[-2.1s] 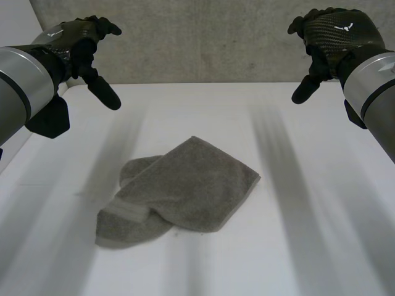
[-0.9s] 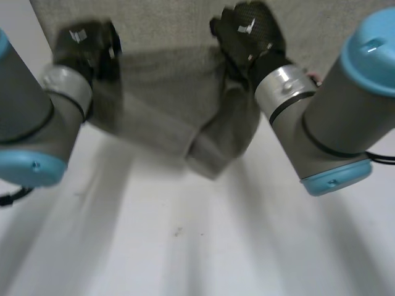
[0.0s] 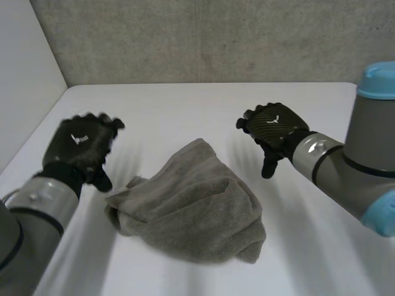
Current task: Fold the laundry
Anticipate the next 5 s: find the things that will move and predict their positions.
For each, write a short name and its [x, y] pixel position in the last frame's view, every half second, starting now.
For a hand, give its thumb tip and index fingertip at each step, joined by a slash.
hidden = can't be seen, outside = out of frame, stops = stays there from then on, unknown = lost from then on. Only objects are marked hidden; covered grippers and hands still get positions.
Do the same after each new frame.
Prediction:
grey towel: [190, 207] [190, 207] [209, 108] [231, 174] [207, 184] [184, 189] [184, 189] [184, 189] [181, 185] [170, 179] [175, 122]
left robot hand: [107, 187]/[122, 126] [146, 209]/[162, 165] [139, 73]/[144, 49] [147, 187]/[155, 162] [101, 229]/[114, 207] [110, 202]/[135, 154] [176, 158]/[194, 127] [178, 170]/[191, 157] [173, 154]/[185, 140] [152, 141]/[167, 122] [131, 162]/[151, 133]
right robot hand: [267, 175]/[239, 125] [246, 205]/[217, 160] [252, 54]/[237, 26] [235, 181]/[204, 147] [281, 159]/[264, 113] [277, 171]/[260, 126] [277, 179]/[259, 135] [277, 182]/[259, 139] [278, 174]/[259, 131] [250, 167]/[233, 129] [211, 175]/[196, 145]

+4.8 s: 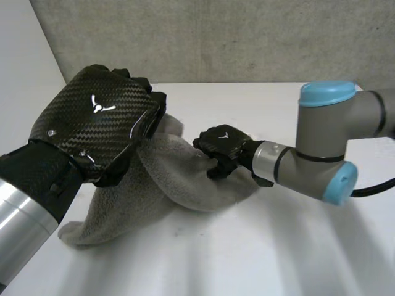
grey towel: [159, 181] [197, 34] [207, 160] [205, 153] [203, 159] [201, 164] [201, 164] [201, 164] [201, 164] [201, 162] [217, 173]
left robot hand: [131, 162]/[151, 133] outside [144, 202]/[159, 186] [135, 150]/[147, 130] [119, 144]/[128, 124] [112, 156]/[120, 138] [113, 159]/[121, 141] [115, 163]/[123, 144] [116, 165]/[124, 147] [116, 165]/[124, 147] [138, 225]/[153, 201]
right robot hand: [211, 175]/[196, 145] outside [256, 205]/[237, 178] [279, 202]/[264, 167] [294, 205]/[279, 171] [297, 204]/[281, 175] [296, 200]/[281, 172] [294, 195]/[281, 170] [293, 196]/[282, 173] [291, 181]/[283, 166] [346, 179]/[337, 163]

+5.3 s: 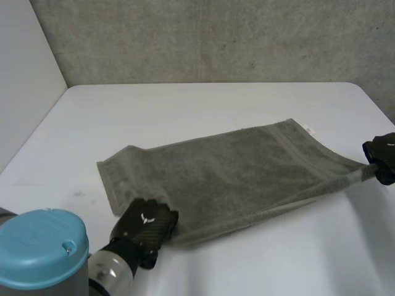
grey towel: [227, 180] [233, 188] [231, 188] [229, 188] [221, 146] [219, 95] [209, 145] [206, 161] [204, 163] [210, 151] [218, 137]
left robot hand: [152, 261]/[171, 234] [136, 197]/[156, 158] [148, 199]/[168, 170] [159, 201]/[180, 183] [150, 125]/[162, 106] [116, 84]/[124, 64] [104, 201]/[119, 178] [103, 223]/[117, 202] [103, 212]/[114, 194] [78, 171]/[91, 149] [48, 122]/[62, 96]
right robot hand: [380, 178]/[370, 161] [375, 184]/[364, 165] [367, 187]/[355, 168] [359, 191]/[346, 171] [348, 126]/[336, 105] [342, 90]/[334, 67] [325, 167]/[313, 146] [323, 189]/[309, 169] [324, 192]/[311, 172] outside outside

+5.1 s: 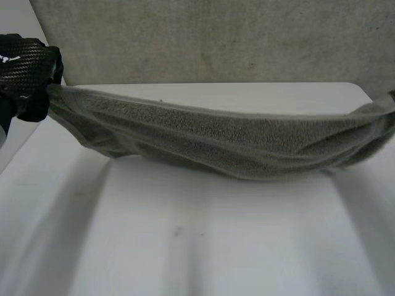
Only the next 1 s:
grey towel: [219, 134] [218, 94] [216, 54]
left robot hand: [42, 112]/[56, 85] [59, 86]/[69, 64] [75, 60]/[82, 43]

